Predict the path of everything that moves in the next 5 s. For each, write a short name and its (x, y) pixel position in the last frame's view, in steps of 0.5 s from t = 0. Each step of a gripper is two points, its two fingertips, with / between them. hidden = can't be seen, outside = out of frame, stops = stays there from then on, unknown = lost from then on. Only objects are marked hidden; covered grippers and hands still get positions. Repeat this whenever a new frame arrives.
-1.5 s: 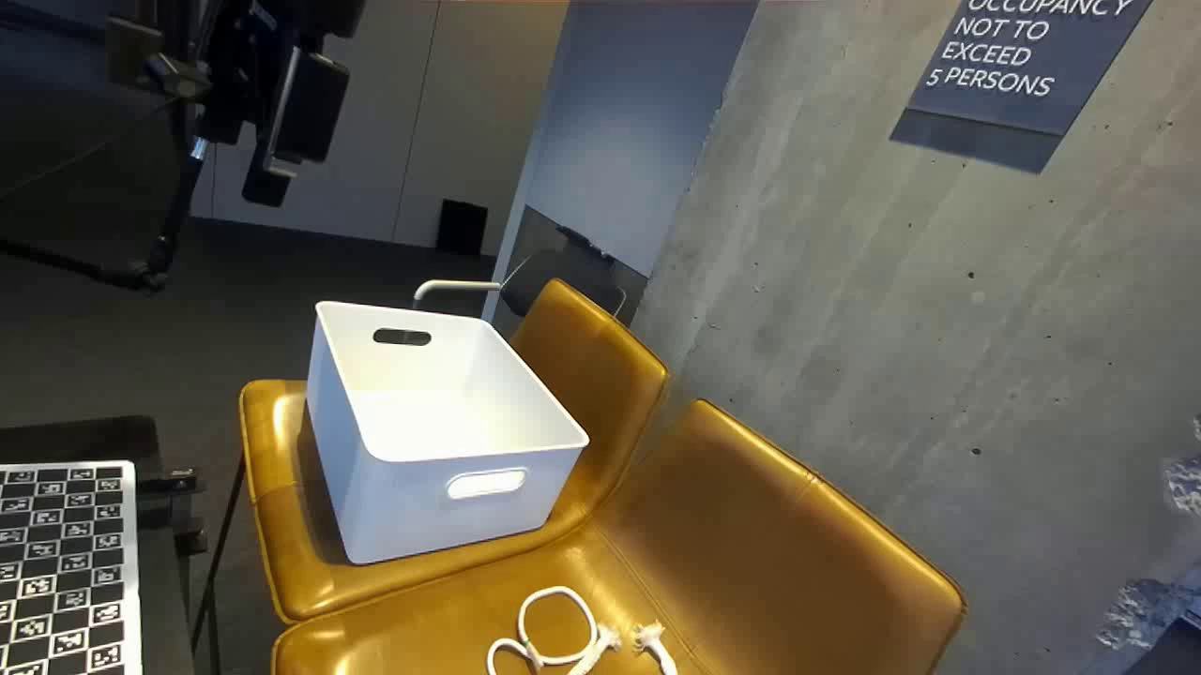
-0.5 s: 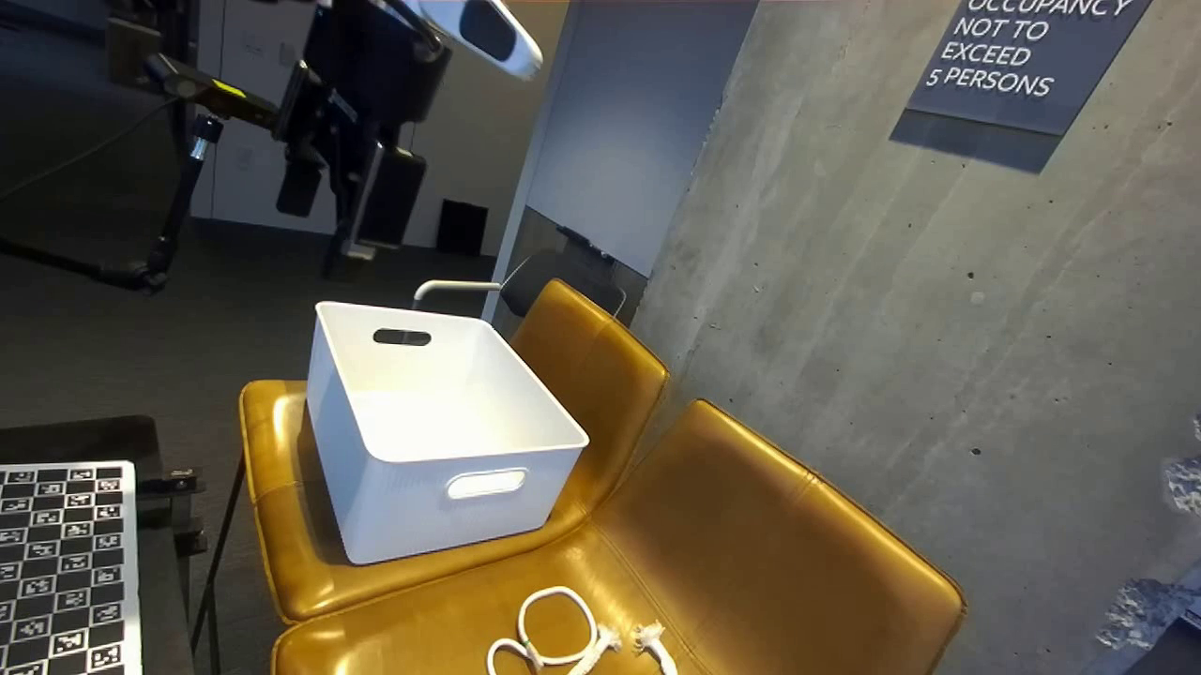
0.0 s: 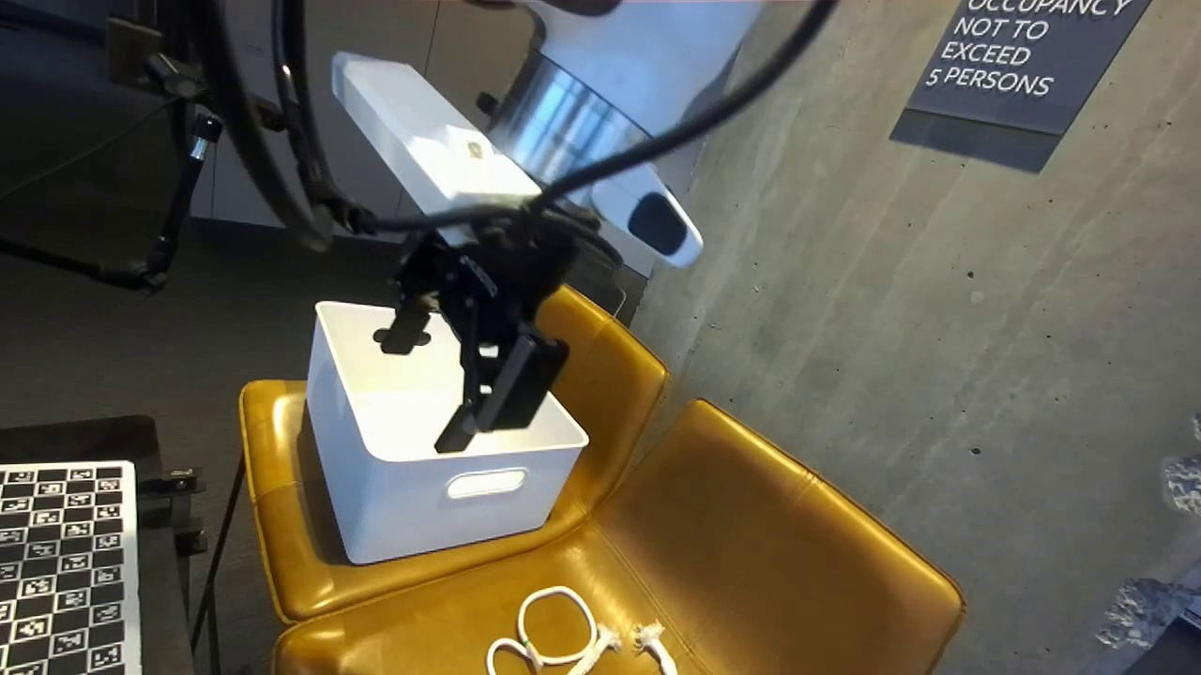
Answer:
gripper: (449, 451)/(397, 361) (530, 614)/(459, 503) outside/(514, 662) outside outside outside outside outside outside outside outside

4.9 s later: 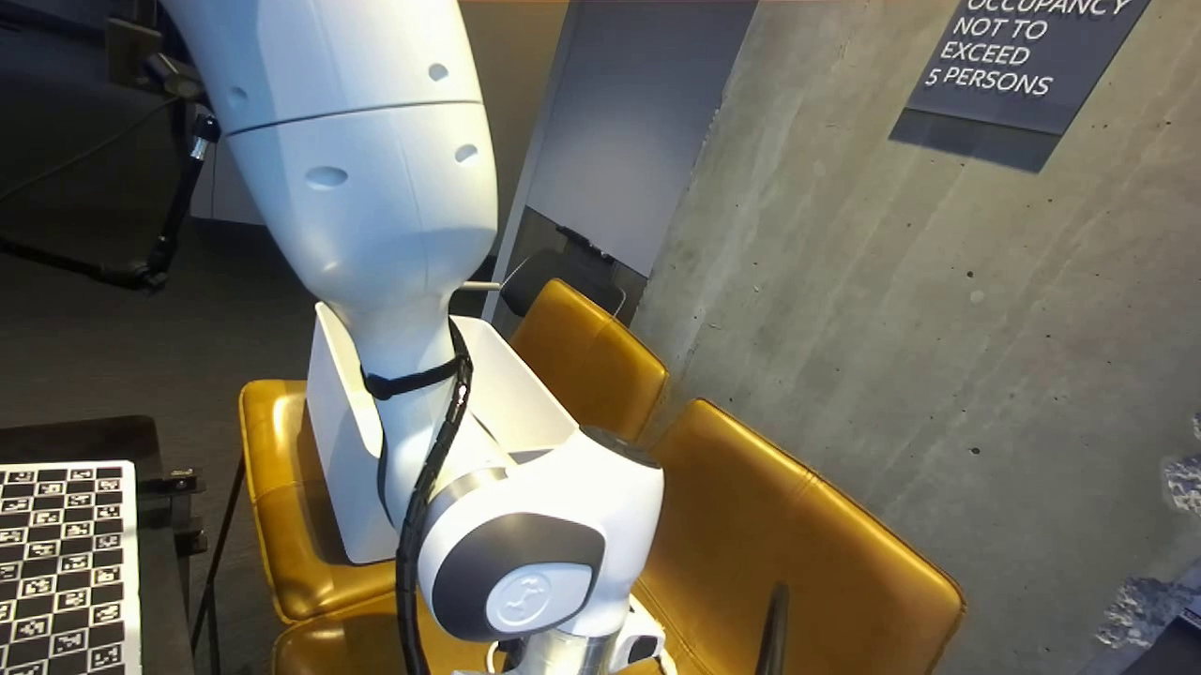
thick white rope: hidden hidden hidden hidden hidden hidden hidden hidden hidden (625, 490) (582, 381)
thin frayed white cord: hidden hidden hidden hidden hidden hidden hidden hidden hidden (579, 492) (555, 391)
gripper: outside outside outside outside outside outside outside outside (633, 646)/(619, 641) (632, 391)/(619, 388) (611, 267)/(599, 265)

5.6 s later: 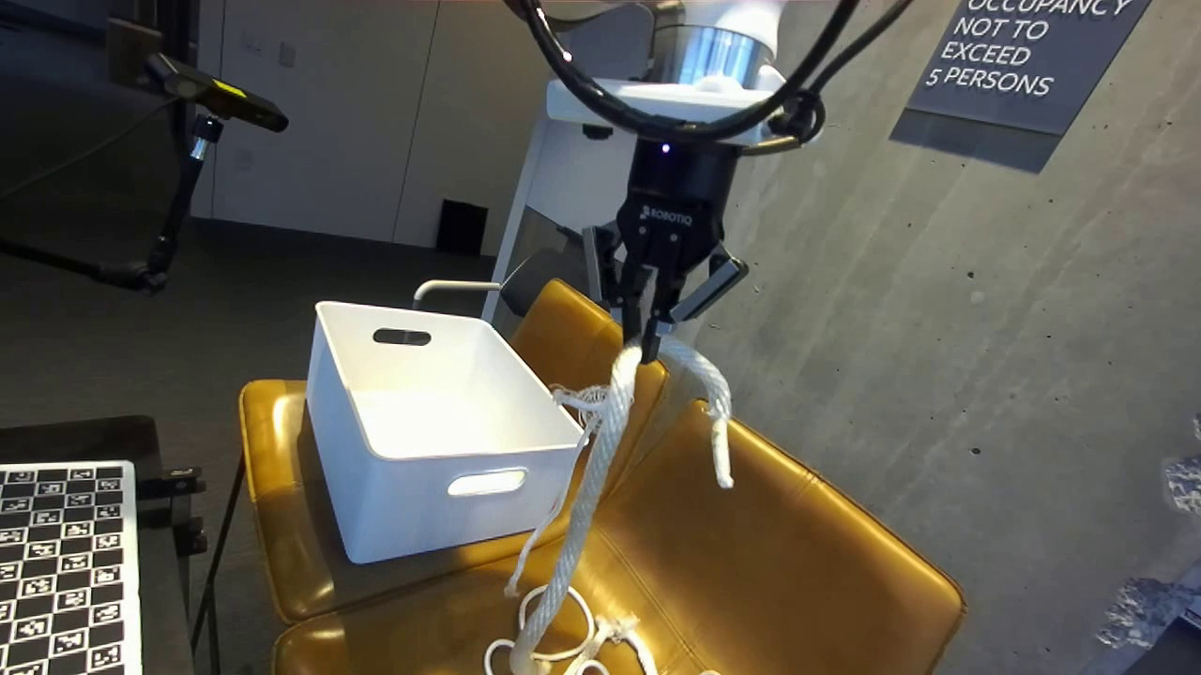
thick white rope: (614, 471) (617, 541) (620, 611) (621, 668) (612, 669) hidden hidden hidden hidden hidden hidden
thin frayed white cord: (565, 469) (548, 533) (531, 597) (518, 649) (518, 649) hidden hidden hidden hidden hidden hidden
gripper: (647, 359)/(633, 354) (685, 456)/(666, 446) (697, 487)/(652, 462) (671, 614)/(584, 545) outside/(502, 673) outside outside outside outside outside outside

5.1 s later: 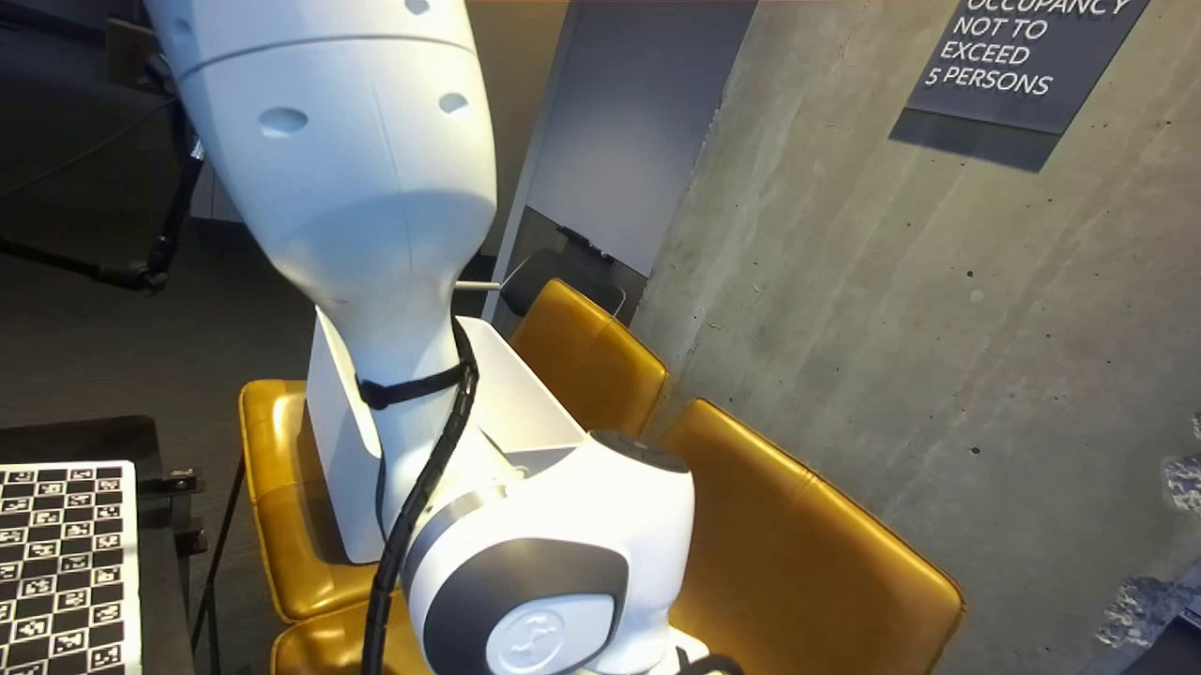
thick white rope: hidden (612, 634) (604, 491) (597, 338) (535, 259) (470, 267) (423, 296) (419, 353) (440, 422) (456, 478) hidden
gripper: outside (653, 643)/(643, 635) (704, 379)/(695, 376) (675, 210)/(667, 208) (576, 192)/(569, 190) (483, 199)/(477, 197) (432, 229)/(426, 227) (467, 267)/(461, 264) (520, 309)/(493, 293) (560, 431)/(503, 385) (571, 630)/(506, 548)

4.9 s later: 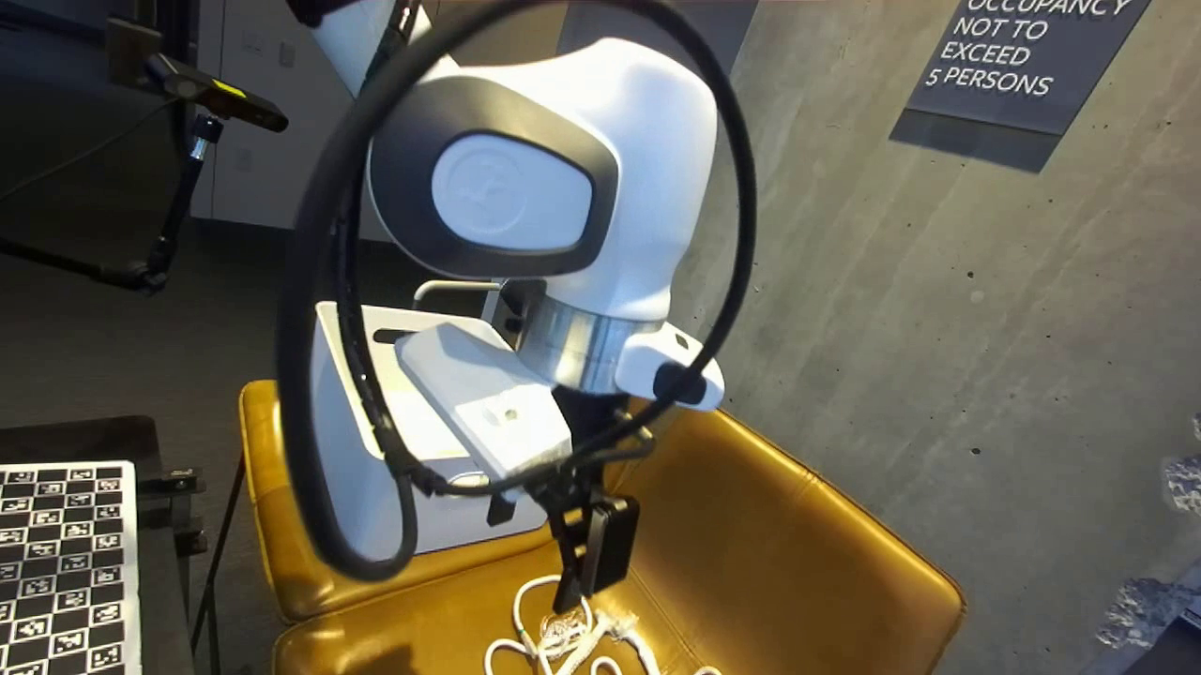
white rope with knotted ends: (644, 658) (644, 658) hidden hidden hidden hidden hidden hidden (610, 612) (586, 444) (539, 341)
thin frayed white cord: (563, 643) hidden hidden hidden hidden hidden hidden hidden (570, 645) (590, 651) (591, 654)
gripper: (566, 604)/(503, 526) outside outside outside outside outside outside outside (681, 600)/(673, 591) (661, 376)/(653, 372) (591, 244)/(585, 241)

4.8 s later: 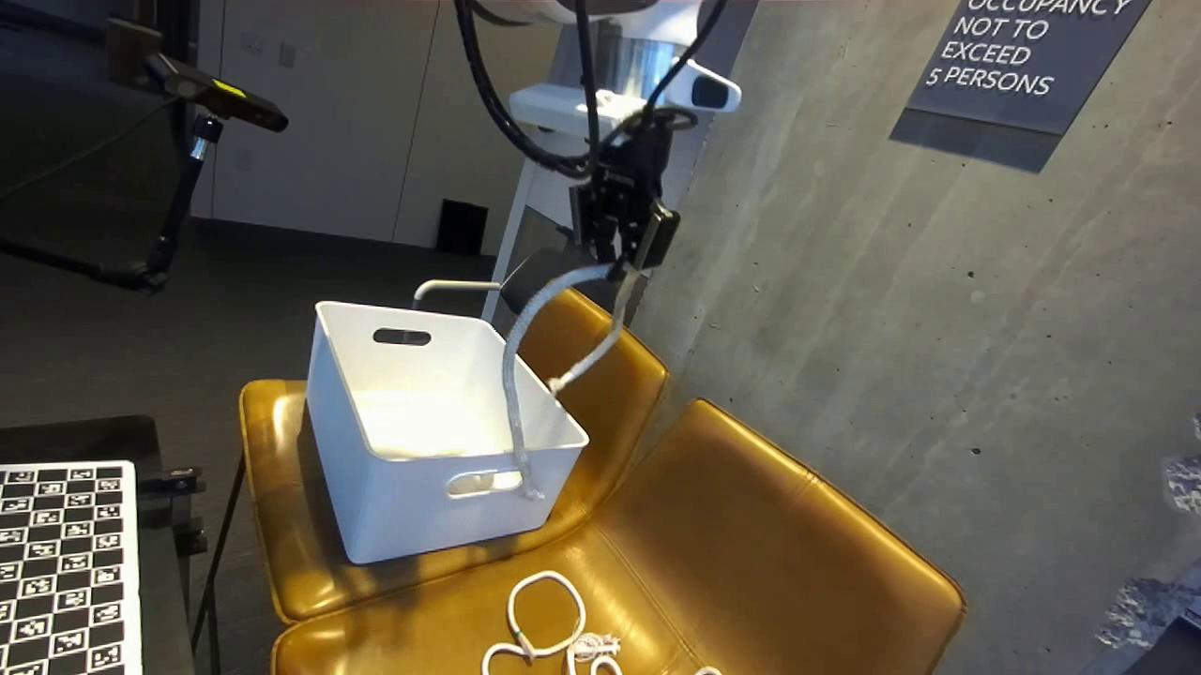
white rope with knotted ends: (554, 366) (517, 304) (488, 278) (471, 337) (459, 426) (456, 458) stops
gripper: (616, 286)/(609, 283) (568, 214)/(561, 211) (547, 197)/(540, 195) (524, 253)/(517, 250) (519, 283)/(504, 275) (549, 378)/(505, 344) (577, 594)/(514, 516) outside/(505, 610) outside/(502, 617) outside/(482, 613) outside/(461, 655)

